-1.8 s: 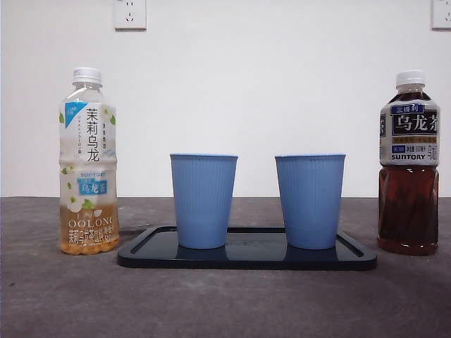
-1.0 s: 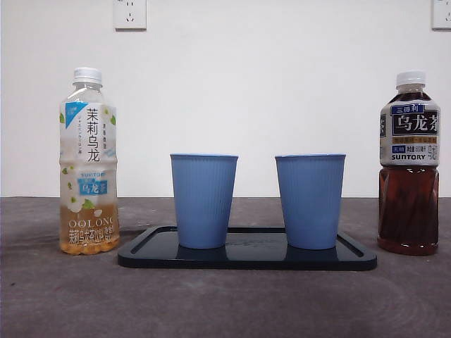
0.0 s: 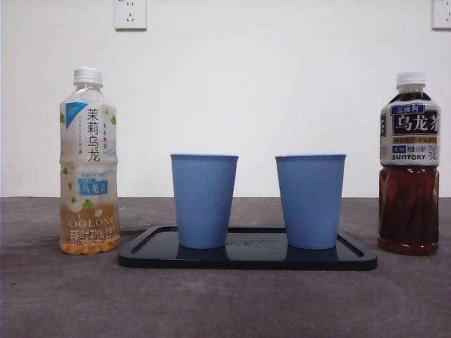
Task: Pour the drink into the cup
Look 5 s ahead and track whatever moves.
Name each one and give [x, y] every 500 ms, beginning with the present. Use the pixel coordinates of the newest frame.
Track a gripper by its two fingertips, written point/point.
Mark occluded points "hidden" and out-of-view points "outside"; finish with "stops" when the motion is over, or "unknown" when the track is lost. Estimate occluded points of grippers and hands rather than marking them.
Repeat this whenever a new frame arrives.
dark oolong tea bottle: [409, 163] [409, 163] [409, 163] [409, 163] [409, 163] [409, 163] [411, 163] [414, 150] [420, 118] stops
right gripper: outside outside outside [414, 46]/[450, 65] [405, 100]/[450, 115] [380, 133]/[442, 146] [380, 147]/[423, 157] [381, 140]/[416, 147] [391, 125]/[419, 126] [409, 139]/[424, 130] [418, 144]/[425, 132]

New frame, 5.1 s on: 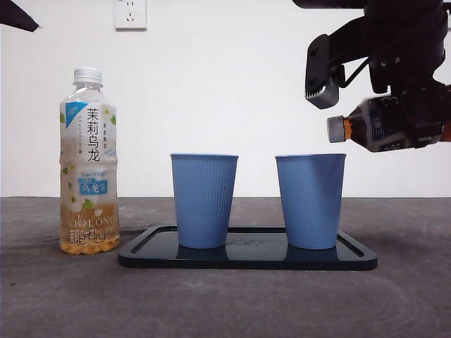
dark oolong tea bottle: [418, 120] [413, 107] [418, 89] [430, 101] [400, 146] [396, 161] [403, 164] stops
left gripper: [37, 29]/[0, 54] [37, 29]/[0, 54] [37, 29]/[0, 54] [35, 30]/[0, 55] [35, 37]/[0, 62] [37, 44]/[0, 69] [34, 57]/[0, 82] [33, 61]/[0, 86] [60, 86]/[3, 115] [97, 136]/[41, 152] [122, 159]/[74, 171]
right gripper: [419, 144]/[425, 132] [415, 133]/[421, 121] [400, 108]/[420, 101] [400, 92]/[432, 101] [371, 135]/[405, 140] [367, 149]/[402, 154] [361, 132]/[421, 139] [407, 34]/[450, 48] outside outside outside

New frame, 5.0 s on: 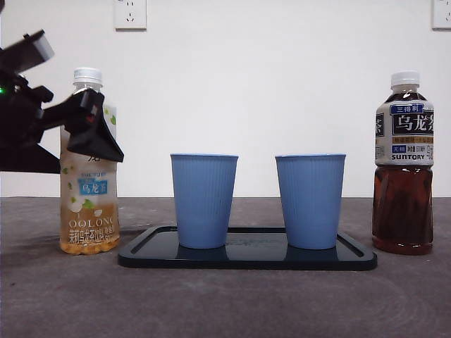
light jasmine tea bottle: [89, 163] [87, 163] [83, 162] [67, 125] [48, 110] [60, 113] [78, 114] [86, 117] [89, 120] [91, 122] [94, 121]
left gripper: [122, 159]/[73, 171] [118, 163]/[83, 171] [114, 162]/[82, 170] [101, 127]/[64, 137] [76, 119]/[48, 123] [81, 130]/[61, 128] [91, 136]/[78, 131] [92, 142]/[85, 135] [92, 147]/[87, 138] [90, 149]/[88, 139] [92, 149]/[91, 139]

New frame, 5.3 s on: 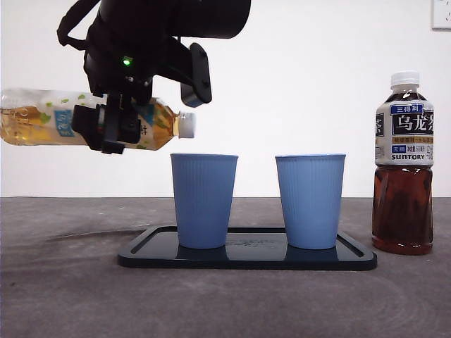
light jasmine tea bottle: [95, 120] [97, 111] [88, 59] [72, 62] [87, 118] [97, 142] [103, 163] [100, 163] [94, 163] stops
left gripper: [95, 149]/[93, 139] [112, 135]/[97, 124] [116, 75]/[77, 59] [103, 76]/[60, 71] [118, 125]/[82, 128] [128, 147]/[92, 149] [132, 167]/[97, 169] [131, 161]/[87, 164] [126, 138]/[60, 144] [80, 72]/[31, 89] [14, 18]/[0, 42]

